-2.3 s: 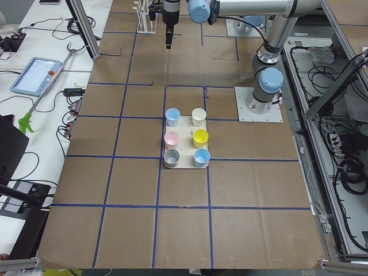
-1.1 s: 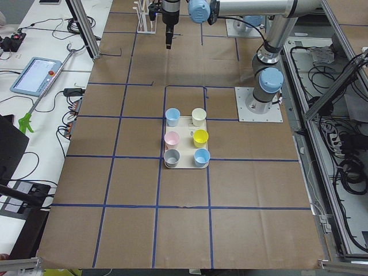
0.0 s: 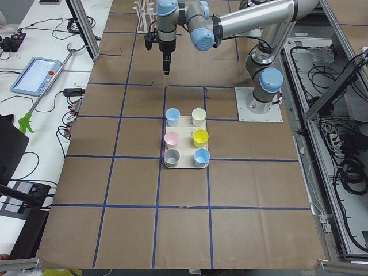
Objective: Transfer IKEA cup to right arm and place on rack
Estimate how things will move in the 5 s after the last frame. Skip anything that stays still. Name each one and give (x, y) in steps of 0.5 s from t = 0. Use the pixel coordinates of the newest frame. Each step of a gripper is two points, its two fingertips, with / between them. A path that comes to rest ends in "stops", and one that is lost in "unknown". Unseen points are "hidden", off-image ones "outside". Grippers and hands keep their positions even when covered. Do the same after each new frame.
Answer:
light blue cup: (173, 117) (173, 117) (173, 117) (173, 117) (173, 117) (174, 117) (174, 117) (172, 113) (167, 106) (161, 99) (144, 73)
robot's left gripper: (167, 77)/(168, 65) (167, 94)/(168, 81) (167, 106)/(167, 92) (169, 113)/(169, 100) (173, 116)/(173, 103) (175, 116)/(175, 104) (175, 114)/(175, 109) (175, 111)/(175, 111) (172, 107)/(172, 107) (163, 94)/(163, 94) (145, 69)/(145, 69)

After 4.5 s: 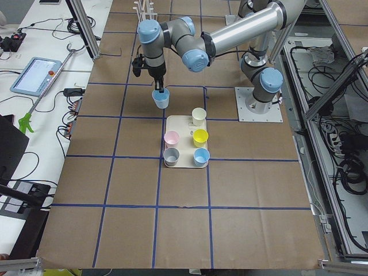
light blue cup: (161, 98) (143, 72) (133, 50) (137, 38) (142, 25) (146, 17) (149, 15) stops
robot's left gripper: (163, 93)/(163, 93) (144, 68)/(144, 68) (131, 39)/(132, 39) (139, 21)/(140, 21) (149, 19)/(150, 19) (154, 16)/(155, 15) (156, 14)/(157, 13) stops
robot's right gripper: outside outside outside outside outside outside outside outside/(184, 6) outside/(176, 8) (161, 2)/(170, 12) (155, 1)/(164, 12)

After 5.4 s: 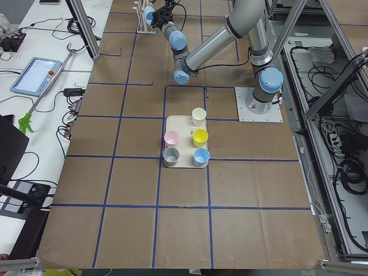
robot's left gripper: (156, 13)/(157, 13) (156, 13)/(157, 13) (156, 13)/(157, 13) (157, 13)/(157, 13) (157, 13)/(157, 12) (156, 13)/(157, 12) (153, 14)/(158, 11) (150, 18)/(161, 10) (151, 26)/(162, 17) (136, 36)/(144, 25) (128, 48)/(130, 35)
robot's right gripper: (152, 5)/(161, 15) (150, 6)/(159, 16) (147, 8)/(156, 18) (145, 9)/(154, 19) (145, 12)/(153, 20) (146, 13)/(153, 20) (146, 13)/(153, 20) (144, 11)/(151, 18) (140, 6)/(147, 14) outside/(140, 3) outside

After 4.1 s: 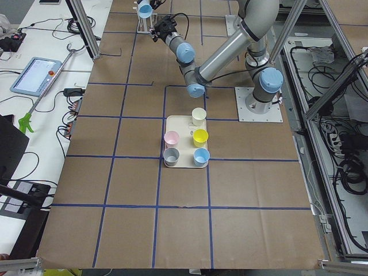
light blue cup: (144, 9) hidden hidden hidden (132, 1) (133, 2) (134, 5) (135, 8) (135, 12) stops
robot's left gripper: (151, 27)/(161, 18) (132, 40)/(139, 28) (130, 49)/(132, 36) (153, 47)/(153, 35) (168, 45)/(168, 33) (177, 47)/(178, 36) (190, 62)/(191, 51) (205, 84)/(204, 72) (206, 95)/(205, 82) (200, 104)/(200, 91) (197, 112)/(197, 99)
robot's right gripper: (139, 4)/(146, 12) outside outside outside outside outside (129, 4)/outside (130, 5)/outside (128, 0)/outside outside outside

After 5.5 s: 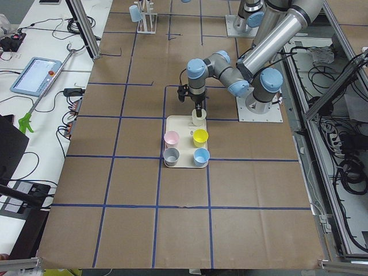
cream cup: (199, 117) (196, 116) (192, 115) (180, 104) (163, 84) (139, 55) (133, 37) (137, 27) (141, 19) (144, 16) (145, 14)
robot's left gripper: (200, 117)/(199, 105) (201, 115)/(200, 109) (196, 111)/(196, 110) (178, 93)/(178, 93) (152, 70)/(152, 70) (136, 43)/(137, 43) (136, 28)/(137, 28) (142, 21)/(142, 21) (150, 20)/(151, 19) (153, 15)/(153, 15) (153, 15)/(153, 15)
robot's right gripper: outside/(140, 1) outside/(146, 3) outside/(147, 3) outside/(147, 2) outside/(147, 3) outside/(147, 3) outside/(147, 4) outside/(148, 5) outside/(148, 6) outside/(149, 10) (146, 2)/(152, 15)

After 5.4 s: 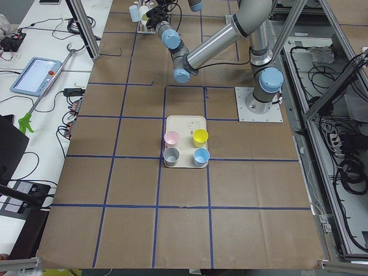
robot's left gripper: (153, 15)/(153, 15) (153, 15)/(153, 15) (152, 15)/(153, 15) (153, 15)/(153, 14) (153, 14)/(153, 14) (153, 14)/(153, 14) (153, 14)/(153, 14) (153, 14)/(153, 14) (150, 14)/(153, 12) (145, 18)/(155, 11) (139, 27)/(153, 17)
robot's right gripper: (145, 3)/(151, 16) (142, 4)/(148, 17) (140, 7)/(147, 20) (140, 8)/(147, 20) (139, 7)/(146, 20) (139, 7)/(146, 20) stops

